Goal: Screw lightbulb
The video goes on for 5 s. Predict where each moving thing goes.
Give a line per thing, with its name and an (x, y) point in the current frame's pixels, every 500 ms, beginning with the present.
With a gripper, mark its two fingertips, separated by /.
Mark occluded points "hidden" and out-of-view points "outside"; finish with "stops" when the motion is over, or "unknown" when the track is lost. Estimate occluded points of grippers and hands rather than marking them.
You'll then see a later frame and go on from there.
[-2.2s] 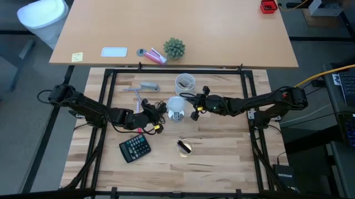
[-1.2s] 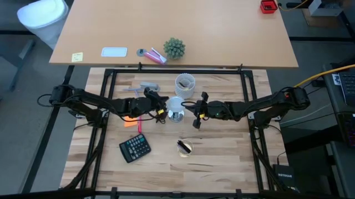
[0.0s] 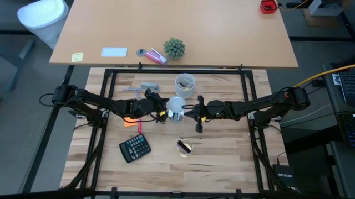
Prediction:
robot's left gripper: (169, 99)/(169, 99) (169, 100)/(169, 100) (169, 102)/(169, 102) (170, 107)/(170, 107) (169, 107)/(169, 107) (166, 97)/(166, 97) (169, 99)/(169, 99) (170, 102)/(170, 102) (171, 107)/(171, 107) (170, 100)/(170, 100) (169, 93)/(169, 93)
robot's right gripper: (184, 113)/(184, 113) (184, 109)/(184, 109) (185, 104)/(185, 104) (186, 102)/(186, 102) (188, 103)/(188, 103) (187, 113)/(187, 113) (185, 111)/(185, 111) (185, 108)/(185, 108) (187, 104)/(187, 104) (190, 105)/(190, 105) (201, 98)/(201, 98)

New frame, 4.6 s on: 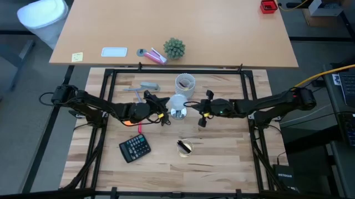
robot's left gripper: (170, 98)/(170, 98) (170, 94)/(170, 94) (174, 97)/(174, 97) (174, 98)/(174, 98) (174, 100)/(174, 100) (174, 103)/(174, 103) (174, 106)/(174, 106) (174, 110)/(174, 110) (176, 115)/(176, 115) (171, 97)/(171, 97) (173, 101)/(173, 101)
robot's right gripper: (191, 106)/(191, 106) (201, 99)/(201, 99) (193, 109)/(193, 109) (189, 108)/(189, 108) (189, 107)/(189, 107) (189, 107)/(189, 107) (191, 102)/(191, 102) (191, 99)/(191, 99) (192, 102)/(192, 102) (190, 111)/(190, 111) (188, 109)/(188, 109)

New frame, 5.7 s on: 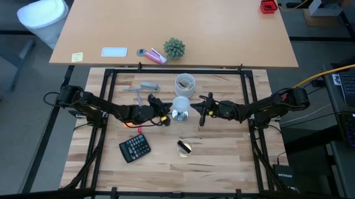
robot's left gripper: (173, 106)/(173, 106) (175, 113)/(175, 113) (177, 109)/(177, 109) (175, 99)/(175, 99) (176, 101)/(176, 101) (175, 104)/(175, 104) (177, 109)/(177, 109) (176, 110)/(176, 110) (176, 112)/(176, 112) (175, 113)/(175, 113) (173, 101)/(173, 101)

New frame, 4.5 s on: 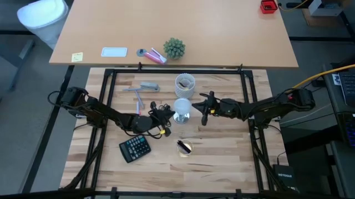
robot's left gripper: (175, 113)/(175, 113) (173, 101)/(173, 101) (175, 101)/(175, 101) (176, 107)/(176, 107) (177, 105)/(177, 105) (175, 95)/(175, 95) (176, 101)/(176, 102) (177, 108)/(177, 108) (178, 108)/(178, 108) (176, 98)/(177, 99) (176, 97)/(176, 98)
robot's right gripper: (192, 104)/(192, 104) (192, 110)/(192, 110) (191, 108)/(191, 108) (192, 104)/(192, 104) (194, 100)/(194, 100) (192, 114)/(192, 114) (190, 111)/(190, 111) (191, 105)/(191, 105) (192, 103)/(192, 103) (193, 108)/(193, 108) (191, 111)/(191, 111)

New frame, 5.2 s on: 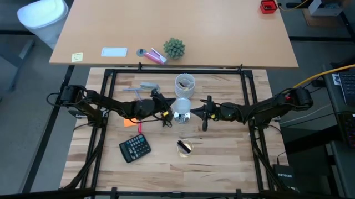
white lightbulb: (183, 107) (182, 108) (181, 109) (182, 120) (192, 126) (196, 129) (194, 125) stops
coiled black power cord: (166, 117) (170, 118) (174, 119) stops
robot's left gripper: (176, 99)/(176, 99) (176, 104)/(176, 104) (177, 111)/(177, 111) (177, 110)/(177, 110) (177, 110)/(177, 110) (177, 110)/(177, 110) (177, 110)/(177, 110) (177, 110)/(177, 110) (162, 102)/(162, 103) (150, 95)/(151, 96) (143, 91)/(143, 91)
robot's right gripper: (190, 110)/(190, 110) (191, 107)/(191, 107) (192, 102)/(192, 102) (192, 103)/(192, 103) (192, 118)/(192, 118) (202, 134)/(202, 134) (199, 128)/(199, 128) (198, 129)/(198, 129) (207, 120)/(207, 120) (205, 110)/(205, 110) (216, 107)/(216, 107)

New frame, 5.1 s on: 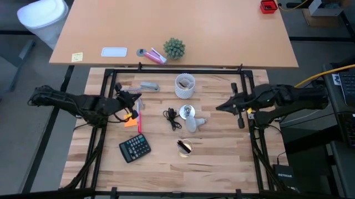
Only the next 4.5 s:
robot's left gripper: (141, 94)/(141, 94) (145, 108)/(145, 108) (147, 115)/(147, 115) (147, 115)/(147, 115) (147, 115)/(147, 115) (147, 115)/(147, 115) (146, 114)/(146, 115) (141, 114)/(141, 114) (138, 108)/(138, 108) (135, 103)/(135, 103)
robot's right gripper: (217, 108)/(217, 108) (210, 117)/(210, 117) (209, 121)/(209, 121) (210, 123)/(210, 123) (210, 123)/(210, 123) (211, 124)/(211, 124) (214, 122)/(214, 122) (217, 119)/(217, 119) (220, 117)/(220, 117) (219, 113)/(219, 113)

